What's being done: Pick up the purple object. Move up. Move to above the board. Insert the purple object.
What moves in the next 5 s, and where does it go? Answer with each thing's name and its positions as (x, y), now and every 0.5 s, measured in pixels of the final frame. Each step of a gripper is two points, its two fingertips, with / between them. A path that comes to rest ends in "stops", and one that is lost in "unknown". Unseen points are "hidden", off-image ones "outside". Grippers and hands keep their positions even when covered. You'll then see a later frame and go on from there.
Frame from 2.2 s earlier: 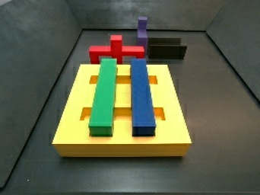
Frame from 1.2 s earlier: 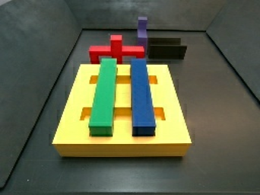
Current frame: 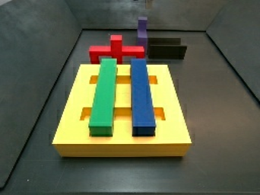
robot gripper: (149, 9)/(147, 1) (148, 19)/(146, 9) (144, 28)/(143, 19) (143, 33)/(142, 24) (143, 28)/(142, 25) (142, 28)/(142, 24) (143, 29)/(142, 25) outside outside outside outside

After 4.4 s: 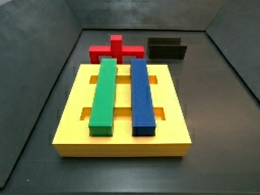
purple three-legged block: hidden hidden (166, 2) (155, 3) (138, 3) (123, 11) (121, 44) (120, 77) (120, 83) (121, 84) (120, 93)
robot gripper: outside outside outside outside outside outside outside (106, 78)/(134, 78) (106, 78)/(134, 78) (108, 79)/(135, 79) (109, 90)/(134, 90)

